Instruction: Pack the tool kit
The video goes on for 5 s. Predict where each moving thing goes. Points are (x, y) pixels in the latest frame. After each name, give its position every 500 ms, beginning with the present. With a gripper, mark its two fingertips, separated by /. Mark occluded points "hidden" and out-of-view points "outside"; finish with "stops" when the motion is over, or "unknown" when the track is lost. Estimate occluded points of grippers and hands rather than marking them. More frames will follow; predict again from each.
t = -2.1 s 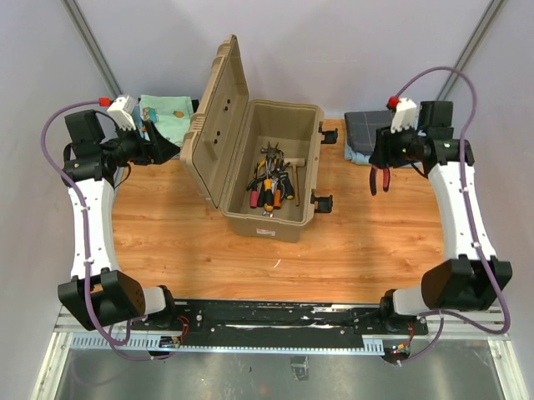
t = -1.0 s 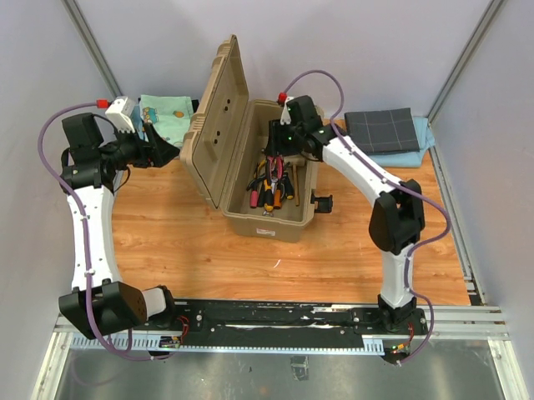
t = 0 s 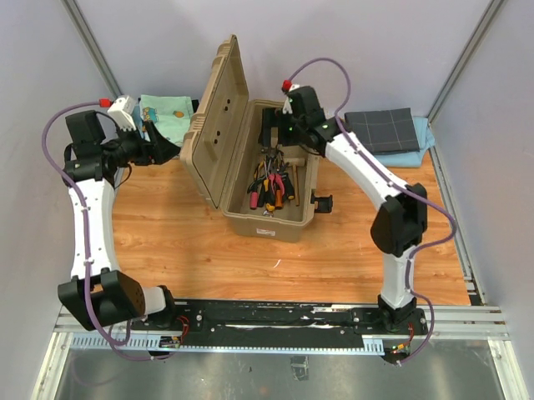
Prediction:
tan plastic toolbox: (253, 153) (254, 154) (261, 158) (274, 168) (274, 168) (274, 168) (274, 168) (278, 172) (282, 176) stops
robot's left gripper: (162, 148)/(180, 147) (180, 127)/(195, 127) (208, 123)/(221, 125) (226, 123)/(239, 126) (260, 126)/(275, 129) (284, 139)/(304, 143) (284, 143)/(309, 146) (286, 150)/(310, 154) (295, 160)/(318, 169) stops
robot's right gripper: (260, 140)/(287, 138) (319, 121)/(347, 127) (332, 146)/(360, 153) (342, 151)/(370, 160) (344, 156)/(371, 164) (342, 160)/(366, 170) (343, 166)/(366, 176) (344, 161)/(362, 173) (339, 137)/(350, 151) (336, 145)/(341, 161) (336, 141)/(333, 157)

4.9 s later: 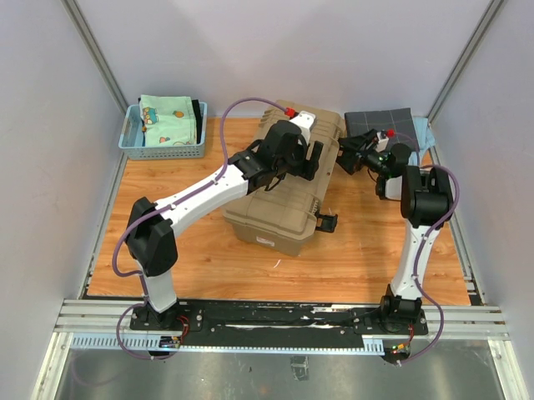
tan plastic toolbox: (284, 177) (285, 178) (284, 178) (283, 178) (282, 177) (277, 176) (277, 176) (276, 176) (275, 175) (273, 173) (270, 170)
robot's left gripper: (296, 159)/(319, 169) (297, 159)/(318, 169) (293, 157)/(313, 166) (280, 149)/(299, 160) (271, 147)/(289, 159) (267, 147)/(285, 159) (267, 147)/(285, 159) (267, 146)/(284, 158) (266, 146)/(284, 158) (264, 144)/(282, 155) (260, 141)/(278, 152)
robot's right gripper: (336, 140)/(333, 157) (337, 143)/(333, 160) (338, 143)/(336, 160) (340, 140)/(339, 158) (344, 125)/(348, 138) (341, 139)/(345, 153) (335, 143)/(338, 159) (327, 142)/(327, 158) (327, 140)/(324, 156) (330, 134)/(326, 151) (338, 118)/(333, 133)

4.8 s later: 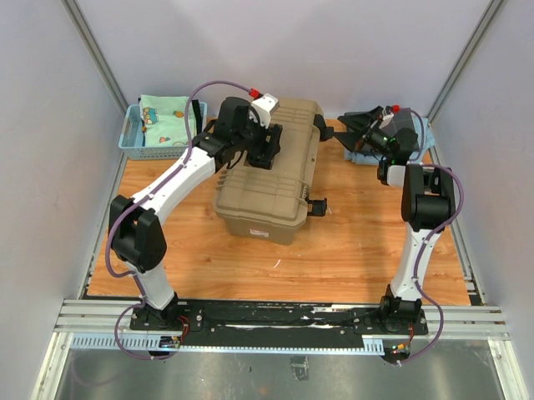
robot's right gripper: (338, 118)/(333, 133) (329, 121)/(329, 136) (322, 120)/(331, 134) (322, 123)/(332, 138) (316, 124)/(327, 138) (314, 127)/(322, 142) (314, 129)/(318, 144) (317, 130)/(320, 145) (326, 142)/(326, 158) (326, 137)/(323, 153) (319, 129)/(316, 145)

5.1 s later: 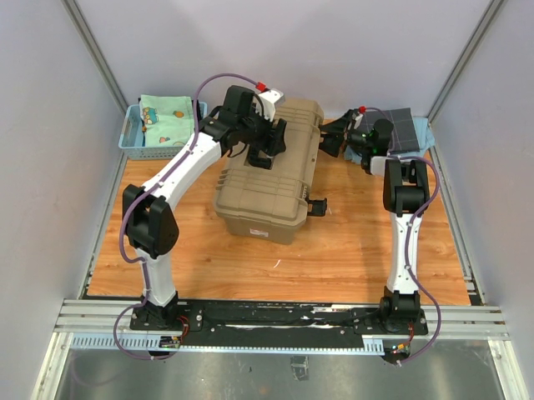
robot's right gripper: (318, 129)/(315, 145) (319, 126)/(315, 142) (323, 126)/(321, 143) (328, 122)/(326, 139) (328, 120)/(328, 136) (322, 123)/(326, 140) (323, 120)/(327, 137) (321, 118)/(328, 135) (318, 123)/(327, 138) stops

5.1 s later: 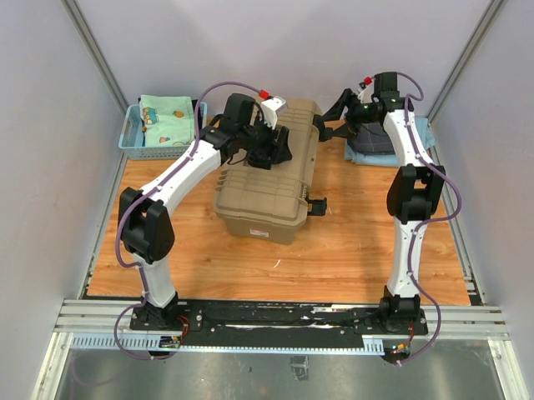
robot's left gripper: (276, 148)/(291, 159) (276, 149)/(291, 160) (276, 149)/(291, 160) (275, 150)/(290, 160) (273, 151)/(288, 161) (272, 152)/(287, 162) (270, 153)/(286, 163) (270, 149)/(286, 158) (268, 151)/(284, 162) (240, 168)/(258, 178) (206, 190)/(228, 198)
robot's right gripper: (319, 122)/(329, 135) (319, 125)/(334, 136) (318, 124)/(334, 135) (313, 125)/(327, 136) (305, 126)/(318, 138) (302, 125)/(313, 138) (298, 123)/(305, 139) (300, 123)/(310, 137) (320, 178)/(339, 184) (328, 206)/(346, 214) (326, 204)/(343, 213)

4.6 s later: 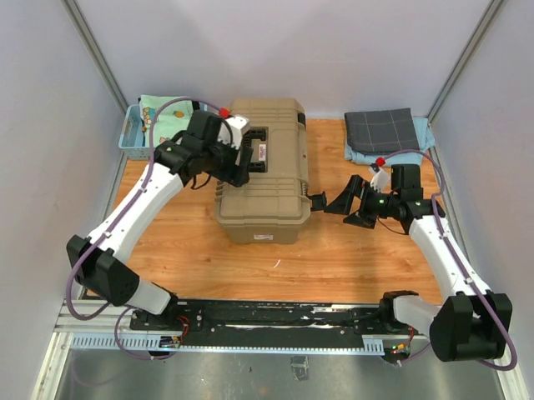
tan plastic toolbox: (264, 172) (264, 172) (264, 172) (271, 162) (277, 153) stops
robot's left gripper: (229, 168)/(248, 178) (208, 196)/(229, 203) (223, 204)/(240, 211) (228, 185)/(243, 196) (227, 172)/(241, 188) (266, 105)/(284, 119) (278, 126)/(297, 136) (279, 129)/(299, 138) (284, 136)/(302, 143) stops
robot's right gripper: (326, 209)/(343, 219) (325, 203)/(342, 212) (326, 201)/(343, 210) (325, 202)/(343, 211) (325, 202)/(342, 212) (326, 195)/(344, 204) (321, 180)/(335, 191) (319, 181)/(332, 192) (317, 172)/(326, 185) (316, 165)/(324, 178) (311, 163)/(317, 174)

